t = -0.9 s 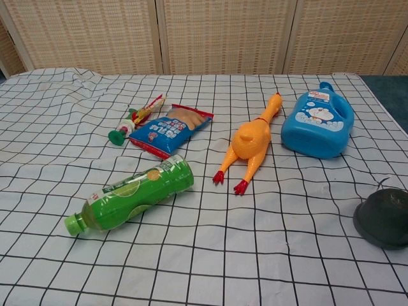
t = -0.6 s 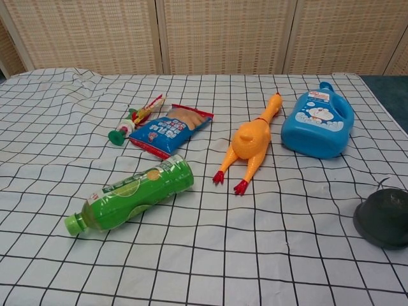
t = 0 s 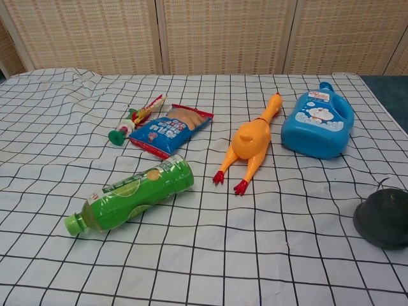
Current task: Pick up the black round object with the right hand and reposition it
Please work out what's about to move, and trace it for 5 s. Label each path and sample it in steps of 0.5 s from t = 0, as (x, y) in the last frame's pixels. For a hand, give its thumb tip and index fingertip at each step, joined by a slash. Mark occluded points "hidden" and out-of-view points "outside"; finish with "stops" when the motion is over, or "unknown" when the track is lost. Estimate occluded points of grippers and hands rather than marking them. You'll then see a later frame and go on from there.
black dice cup cover: (386, 216) (386, 216) (385, 215) (380, 212) (380, 213) (380, 214) (383, 214) (387, 199) (384, 171) (405, 137) (400, 129)
black round dice tray: (384, 222) (384, 222) (383, 222) (378, 218) (378, 219) (378, 220) (380, 219) (384, 204) (380, 176) (401, 141) (396, 133)
black right robot hand: outside (407, 245)/(390, 188) (407, 246)/(365, 186) (400, 245)/(352, 185) (399, 246)/(353, 188) (400, 247)/(355, 191) (405, 245)/(363, 195) (406, 229)/(370, 177) (398, 202)/(367, 149) (407, 165)/(391, 113) (407, 158)/(387, 102)

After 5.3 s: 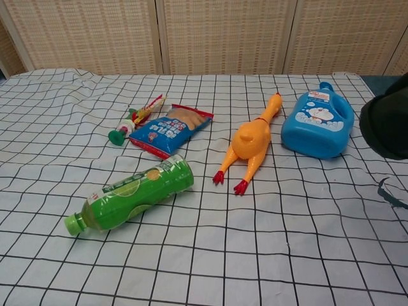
black dice cup cover: (397, 124) (405, 136) (389, 126) hidden hidden (407, 128) (407, 168) (407, 189) (407, 187) stops
black round dice tray: (393, 128) (404, 141) (386, 132) hidden hidden (407, 133) (407, 173) (407, 195) (407, 196) stops
black right robot hand: (407, 153)/(384, 96) outside (391, 150)/(363, 91) outside outside outside outside outside outside (407, 199)/(403, 156) (407, 194)/(400, 160)

